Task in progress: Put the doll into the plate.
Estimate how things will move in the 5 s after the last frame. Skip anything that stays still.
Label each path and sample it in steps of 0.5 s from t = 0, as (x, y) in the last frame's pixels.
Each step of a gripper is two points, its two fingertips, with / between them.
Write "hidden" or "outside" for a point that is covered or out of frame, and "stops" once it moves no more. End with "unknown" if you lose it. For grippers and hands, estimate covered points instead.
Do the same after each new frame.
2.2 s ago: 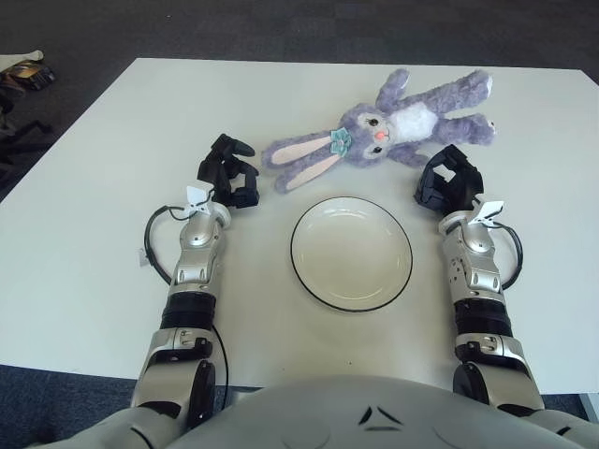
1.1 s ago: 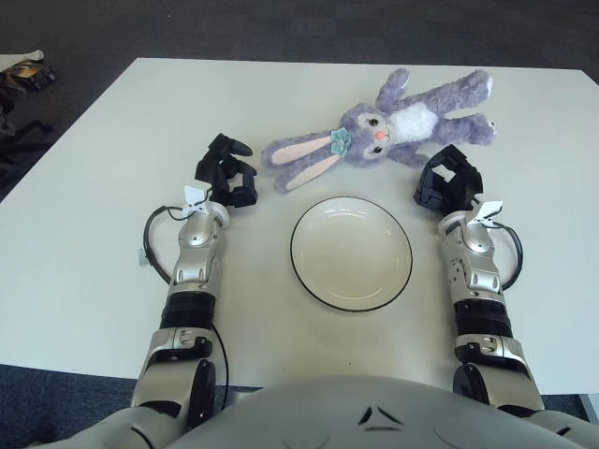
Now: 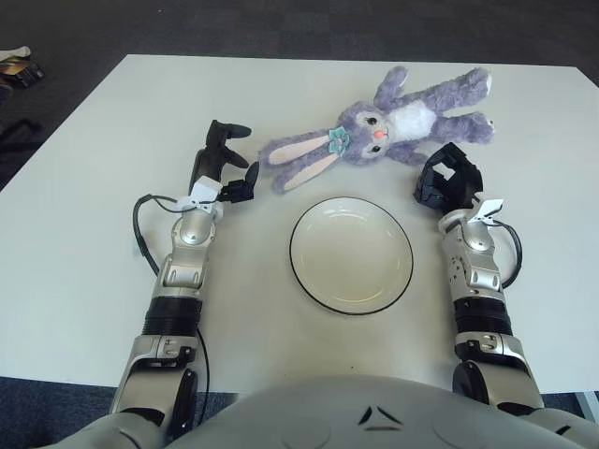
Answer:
left gripper: (257, 162)/(251, 132) (276, 147)/(259, 90) (297, 146)/(279, 74) (306, 149)/(296, 76) (310, 150)/(308, 80) (314, 152)/(320, 84) (315, 154)/(323, 89) (315, 157)/(321, 95) (315, 160)/(319, 102) (316, 162)/(318, 107) (318, 163)/(318, 111)

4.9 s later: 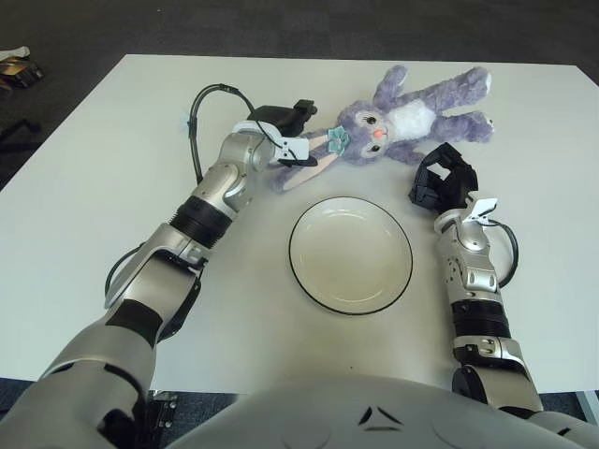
left gripper: (317, 163)/(317, 110) (322, 165)/(321, 115) (324, 173)/(323, 123) (316, 181)/(323, 129) (308, 187)/(322, 135) (303, 184)/(317, 140) (301, 181)/(315, 145) (299, 179)/(314, 149) (299, 177)/(313, 148) stops
right gripper: (423, 165)/(423, 163) (423, 165)/(423, 163) (423, 165)/(423, 163) (424, 165)/(424, 163) (424, 165)/(424, 163) (425, 165)/(425, 163) (427, 164)/(426, 163) (425, 164)/(425, 162) (417, 164)/(418, 161) (400, 164)/(405, 160) (397, 154)/(405, 146)

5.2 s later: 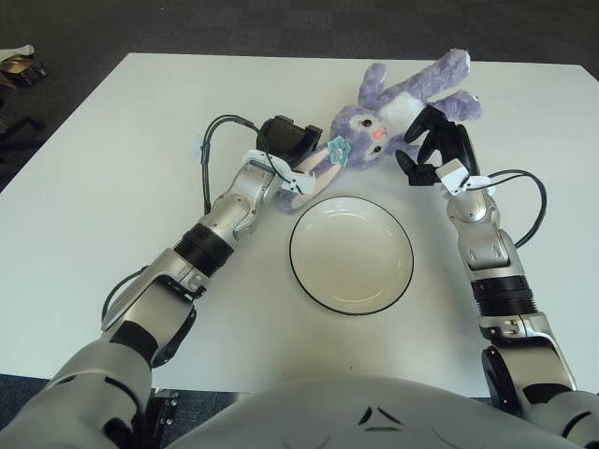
right gripper: (396, 151)/(405, 140) (394, 149)/(406, 130) (395, 153)/(403, 118) (401, 156)/(401, 104) (406, 153)/(400, 95) (409, 150)/(400, 89) (413, 146)/(399, 84) (411, 144)/(397, 77) (405, 143)/(394, 71) (403, 148)/(387, 79) (403, 154)/(385, 91)

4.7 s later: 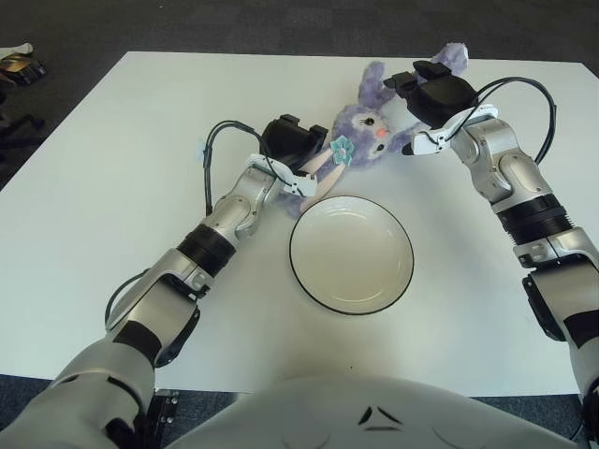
purple plush rabbit doll: (385, 123) (387, 124) (389, 125) (391, 125) (392, 126) (393, 127) (393, 129) (394, 130) (393, 132) (389, 135) (387, 136)
left gripper: (310, 174)/(321, 144) (312, 173)/(324, 143) (316, 175)/(327, 144) (319, 178)/(330, 147) (321, 181)/(332, 150) stops
right gripper: (402, 151)/(384, 83) (403, 154)/(384, 91) (402, 151)/(384, 90) (402, 146)/(386, 88) (402, 142)/(387, 86) (402, 145)/(388, 88) (402, 147)/(389, 91) (403, 149)/(391, 94) (402, 149)/(391, 95) (400, 146)/(392, 97) (397, 142)/(396, 97)

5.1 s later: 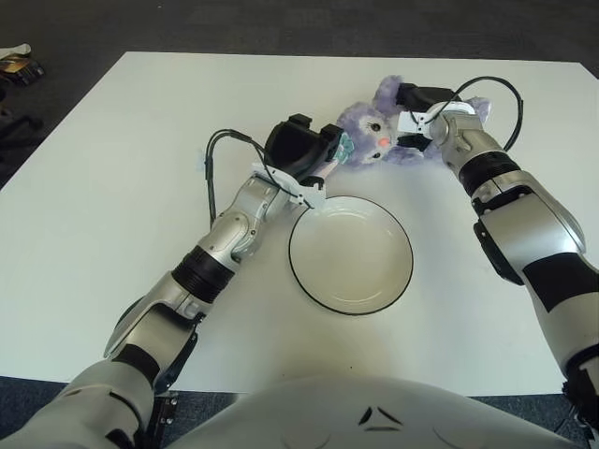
purple plush rabbit doll: (387, 136) (387, 137) (387, 136) (388, 135) (389, 133) (390, 129) (392, 123) (391, 119) (395, 115) (395, 112) (393, 107)
left gripper: (324, 181)/(334, 150) (323, 179)/(333, 150) (318, 176)/(328, 150) (311, 168)/(318, 147) (303, 156)/(307, 135) (295, 144)/(297, 125) (289, 135)/(289, 116) (286, 126)/(285, 108) (288, 118)/(280, 95) (292, 115)/(280, 90) (289, 112)/(277, 89)
right gripper: (397, 141)/(397, 97) (396, 141)/(398, 98) (397, 140)/(399, 98) (401, 140)/(401, 98) (403, 139)/(402, 97) (406, 134)/(405, 91) (410, 127)/(409, 81) (411, 123)/(412, 74) (419, 121)/(421, 71) (421, 116)/(422, 64) (420, 110)/(421, 56)

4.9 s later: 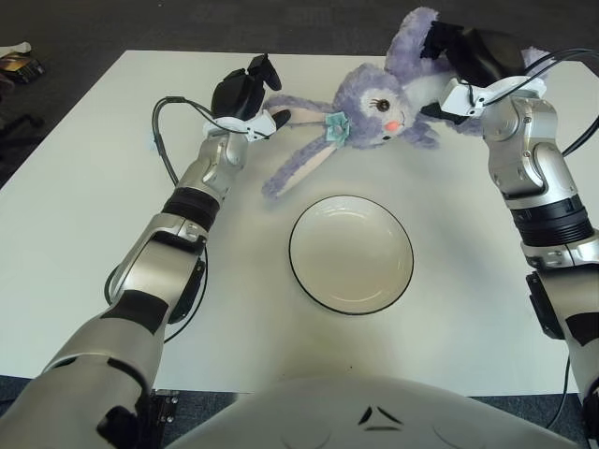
purple plush rabbit doll: (393, 108) (392, 106) (391, 111) (385, 130) (376, 159) (368, 174) (358, 188) (354, 204) (350, 215) (348, 223) (347, 228)
left gripper: (290, 112)/(279, 89) (282, 110)/(272, 88) (274, 105)/(266, 83) (264, 97)/(258, 76) (251, 103)/(247, 84) (253, 127)/(249, 103) (252, 132)/(248, 106) (253, 136)/(249, 109) (253, 141)/(251, 111) (255, 140)/(254, 110) (256, 138)/(256, 109)
right gripper: (420, 110)/(421, 56) (421, 109)/(421, 53) (422, 113)/(420, 56) (419, 128)/(412, 72) (416, 146)/(402, 91) (406, 159)/(392, 104) (396, 170)/(382, 116) (390, 181)/(373, 128) (389, 190)/(370, 136) (387, 196)/(366, 143) (387, 200)/(364, 147)

